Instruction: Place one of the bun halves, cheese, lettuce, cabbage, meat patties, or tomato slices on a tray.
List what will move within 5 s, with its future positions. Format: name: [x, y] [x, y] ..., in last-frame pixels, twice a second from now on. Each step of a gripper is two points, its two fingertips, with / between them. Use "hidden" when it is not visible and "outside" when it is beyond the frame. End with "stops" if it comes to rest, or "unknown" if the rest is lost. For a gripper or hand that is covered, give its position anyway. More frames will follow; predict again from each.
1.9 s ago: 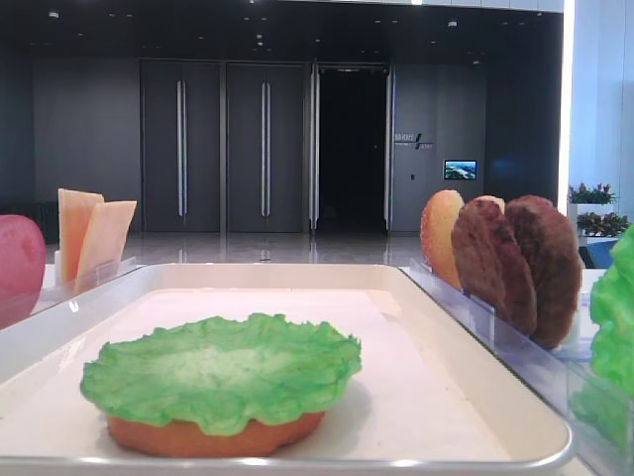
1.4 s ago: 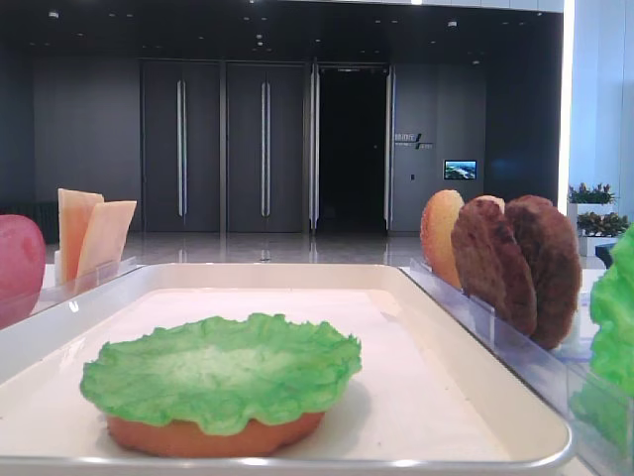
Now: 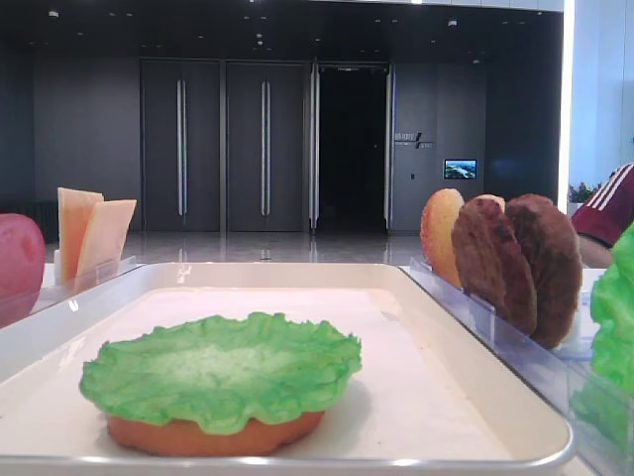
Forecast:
red tomato slice: [4, 275] [4, 275] [4, 275] [4, 275] [4, 275] [4, 275] [4, 274] [4, 267] [32, 196] [72, 128] [92, 122]
robot's left gripper: outside outside outside/[96, 159] outside/[102, 182] outside/[96, 230] outside/[91, 265] outside/[53, 264] outside [12, 144]/[22, 145] [31, 76]/[43, 72] [70, 50]/[81, 38]

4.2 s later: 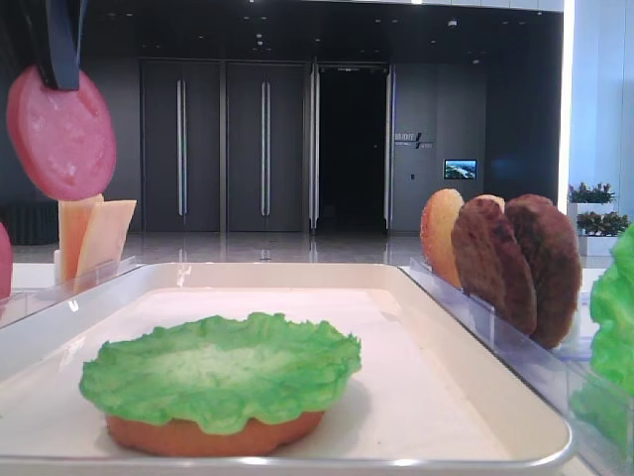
red tomato slice: [61, 132] [82, 125] [114, 142] [186, 236] [245, 259] [255, 297] [239, 329] [222, 357] stops
robot's left gripper: [53, 89]/[64, 87] [42, 36]/[54, 27] [94, 101]/[105, 91] [185, 212]/[196, 203] [246, 226]/[255, 216] [248, 271]/[257, 261] [203, 311]/[271, 249] [156, 296]/[260, 214] [79, 152]/[169, 87] outside outside

